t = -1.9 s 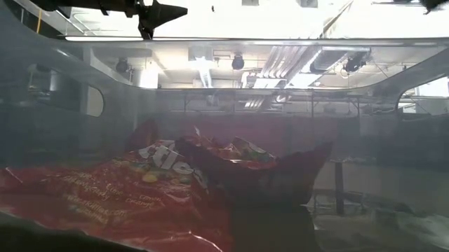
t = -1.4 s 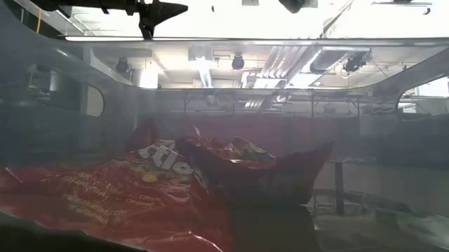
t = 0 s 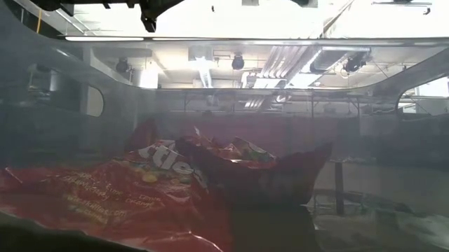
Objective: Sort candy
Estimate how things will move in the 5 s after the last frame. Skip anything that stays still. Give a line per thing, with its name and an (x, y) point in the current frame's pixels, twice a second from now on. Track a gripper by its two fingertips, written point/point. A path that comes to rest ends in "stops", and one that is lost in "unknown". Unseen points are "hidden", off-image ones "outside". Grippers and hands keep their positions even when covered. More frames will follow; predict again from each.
red Skittles packet: hidden (285, 48) (283, 120) (302, 140) (303, 140) stops
robot's left gripper: outside outside outside outside (148, 13)/outside (53, 16)/outside outside outside outside outside outside
robot's right gripper: outside outside/(256, 35) outside/(300, 6) outside (280, 13)/(288, 23) (305, 35)/(309, 42) (321, 29)/(324, 53) (322, 31)/(324, 54) (321, 32)/(324, 54) (311, 10)/(313, 36) outside/(302, 13)

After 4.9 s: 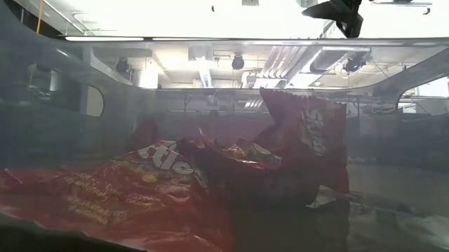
red Skittles packet: (305, 141) (305, 141) (310, 144) stops
robot's left gripper: outside outside outside outside outside outside outside (195, 22)/(197, 8) (194, 28)/(196, 15) (193, 28)/(195, 15) (194, 12)/outside
robot's right gripper: outside/(302, 13) outside/(302, 13) outside/(302, 14) outside outside outside (322, 77)/(338, 82) (326, 137)/(342, 139) (327, 156)/(341, 156) (342, 153)/(343, 153) (301, 72)/(301, 72)

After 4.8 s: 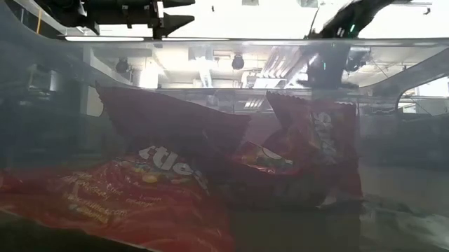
red Skittles packet: hidden hidden (286, 1) (280, 1) hidden (305, 6) (294, 175) stops
robot's left gripper: (193, 17)/(194, 3) outside outside outside outside outside outside outside outside outside outside
robot's right gripper: (319, 112)/(319, 112) (294, 18)/(294, 18) outside outside outside outside outside/(325, 1) outside outside outside outside

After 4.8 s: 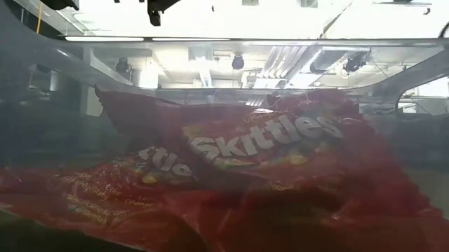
robot's left gripper: outside outside outside outside outside outside outside (197, 2)/outside (195, 23)/(199, 10) (158, 106)/(167, 102) (118, 146)/(129, 148)
robot's right gripper: outside outside outside outside outside outside/(287, 17) (290, 15)/(280, 31) outside/(289, 19) outside/(283, 15) (282, 22)/(284, 35) (282, 28)/(285, 41)

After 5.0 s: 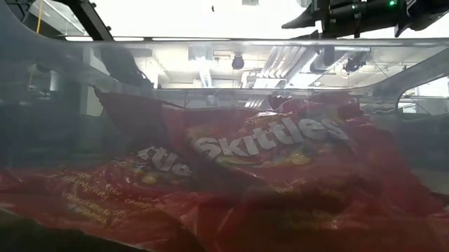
robot's left gripper: (118, 146)/(129, 148) (108, 145)/(118, 148) (107, 146)/(109, 147) (126, 134)/(126, 134) (113, 137)/(116, 137) (114, 145)/(114, 145) (101, 147)/(101, 147) (119, 154)/(119, 154) (114, 156)/(114, 156) (119, 110)/(119, 109) (109, 120)/(98, 118)
robot's right gripper: (282, 28)/(285, 41) (281, 32)/(284, 46) (281, 30)/(284, 44) (281, 30)/(284, 44) (281, 31)/(284, 44) (282, 38)/(284, 51) stops

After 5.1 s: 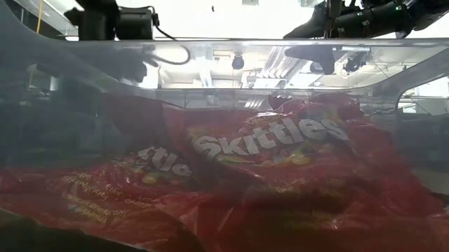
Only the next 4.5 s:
red Skittles packet: hidden hidden hidden (187, 27) (213, 5) (218, 1) hidden hidden (221, 3) (228, 5)
robot's left gripper: (109, 128)/(96, 126) (120, 146)/(107, 148) (118, 159)/(109, 162) (168, 65)/(168, 65) outside outside outside outside outside (224, 3)/outside
robot's right gripper: (283, 39)/(285, 53) (283, 42)/(286, 55) (283, 42)/(286, 55) (285, 13)/(282, 29) outside outside outside outside outside outside

